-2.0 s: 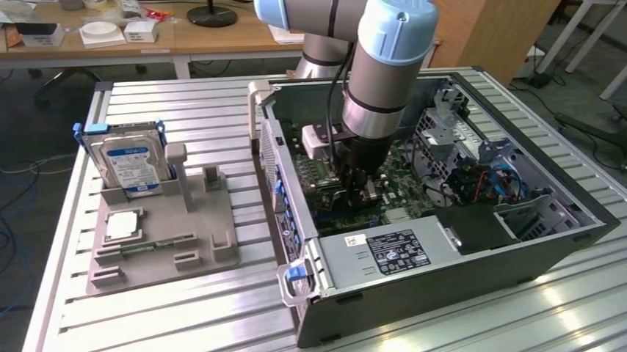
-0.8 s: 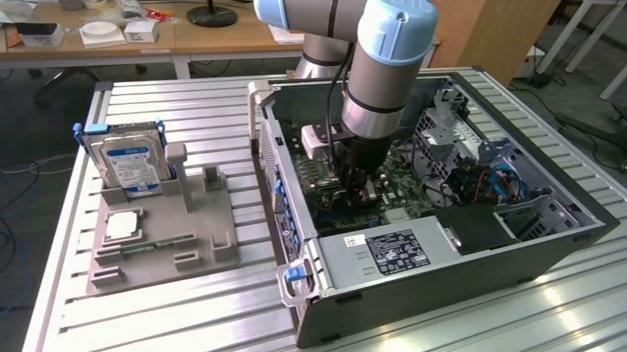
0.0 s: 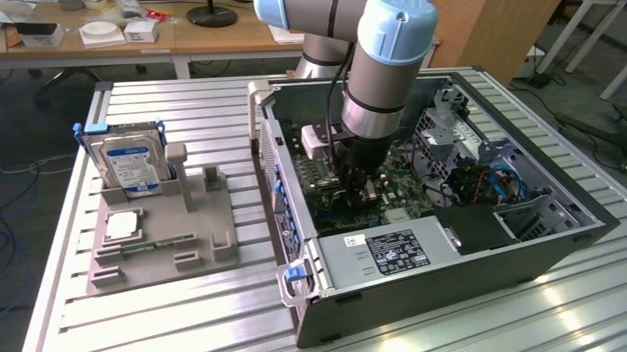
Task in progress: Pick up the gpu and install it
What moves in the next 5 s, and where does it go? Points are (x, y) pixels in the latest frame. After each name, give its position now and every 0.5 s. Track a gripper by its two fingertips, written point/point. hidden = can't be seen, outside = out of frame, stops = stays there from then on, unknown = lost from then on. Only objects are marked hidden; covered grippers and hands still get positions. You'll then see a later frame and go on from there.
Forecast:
gripper: (342, 199)/(346, 207) (342, 199)/(346, 207) (342, 197)/(347, 208) (342, 195)/(347, 207) (344, 191)/(349, 202) (345, 184)/(351, 196) (345, 182)/(351, 194) (347, 186)/(349, 191) stops

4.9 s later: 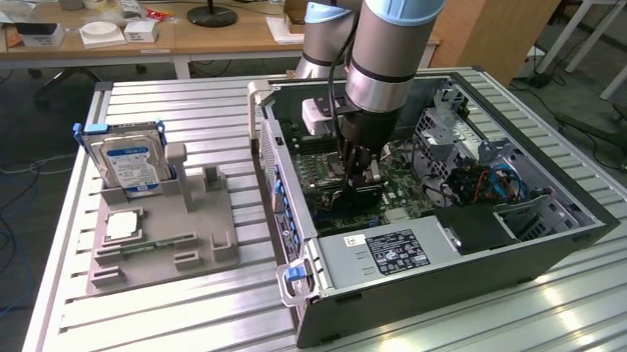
gripper: (348, 188)/(348, 188) (347, 188)/(347, 188) (342, 189)/(343, 189) (339, 188)/(339, 188) (334, 188)/(334, 188) (328, 187)/(328, 188) (320, 187)/(320, 187) (315, 184)/(315, 184) (307, 182)/(307, 183) stops

